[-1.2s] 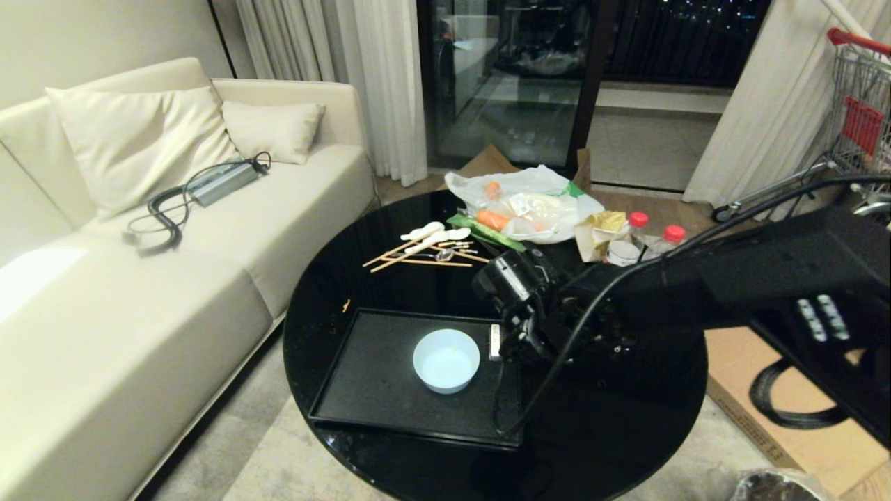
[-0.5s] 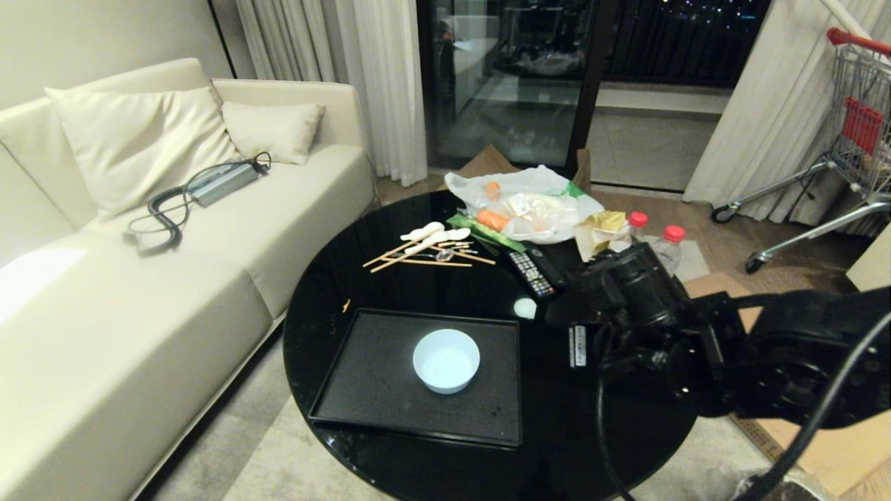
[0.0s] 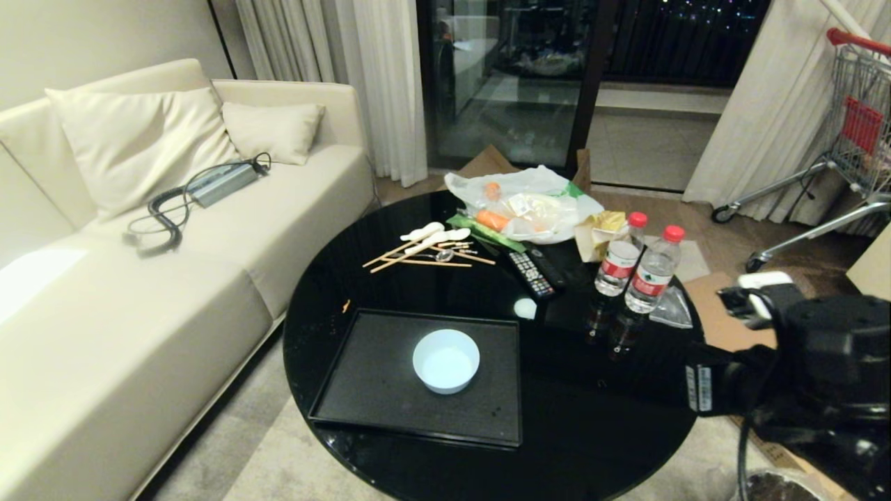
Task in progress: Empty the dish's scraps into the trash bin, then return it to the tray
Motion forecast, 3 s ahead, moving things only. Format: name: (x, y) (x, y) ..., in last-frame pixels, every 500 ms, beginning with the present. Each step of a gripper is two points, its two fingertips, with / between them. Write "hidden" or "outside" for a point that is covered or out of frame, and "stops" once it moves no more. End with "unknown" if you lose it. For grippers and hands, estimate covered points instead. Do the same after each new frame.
robot's right gripper: (689, 348)/(691, 347) (814, 399)/(816, 399) outside outside outside stops

